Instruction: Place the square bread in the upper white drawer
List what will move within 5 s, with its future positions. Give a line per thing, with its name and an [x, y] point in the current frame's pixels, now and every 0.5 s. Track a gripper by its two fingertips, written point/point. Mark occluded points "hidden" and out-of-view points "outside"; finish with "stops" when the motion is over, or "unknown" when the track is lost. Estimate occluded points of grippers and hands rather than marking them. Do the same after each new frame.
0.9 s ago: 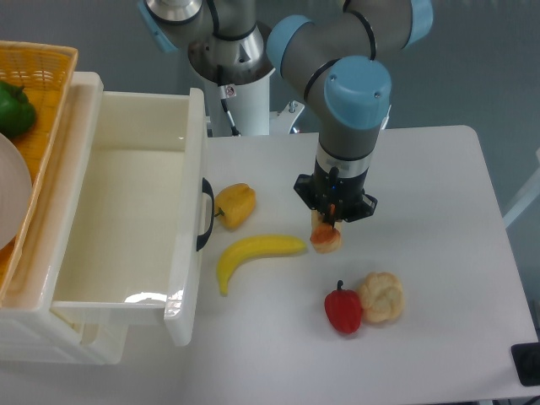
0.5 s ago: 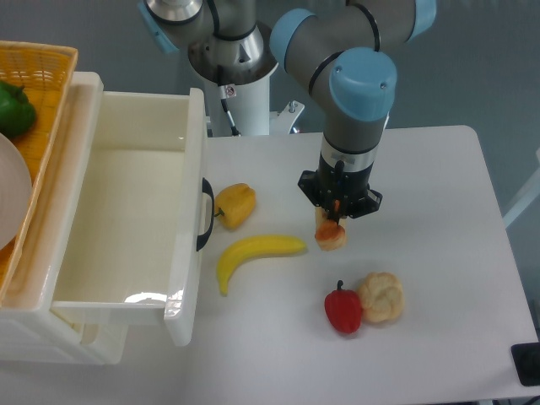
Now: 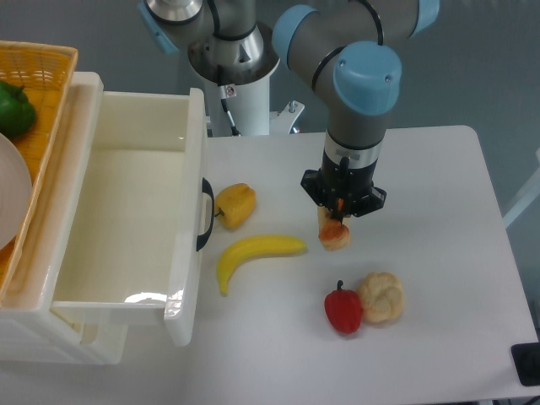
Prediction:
toasted square bread slice: [333, 229] [326, 220] [299, 201] [244, 192] [201, 188] [158, 184] [143, 182] stops
gripper: [337, 220]/[337, 220] [331, 216]/[331, 216] [307, 192]/[307, 192] [246, 186]/[246, 186] [187, 183]/[184, 183] [170, 181]/[142, 178] [169, 182]/[139, 178] [173, 181]/[139, 177] stops

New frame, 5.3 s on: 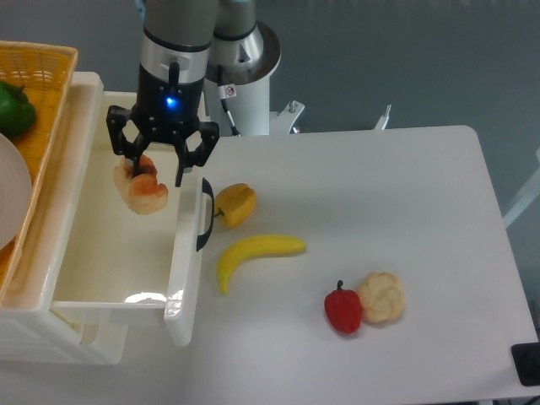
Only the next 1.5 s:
toasted square bread slice: [141, 185] [117, 273] [105, 287] [105, 287]
gripper: [177, 183]/[136, 178] [185, 185]/[143, 180] [232, 182]/[170, 175] [321, 172]/[262, 171]

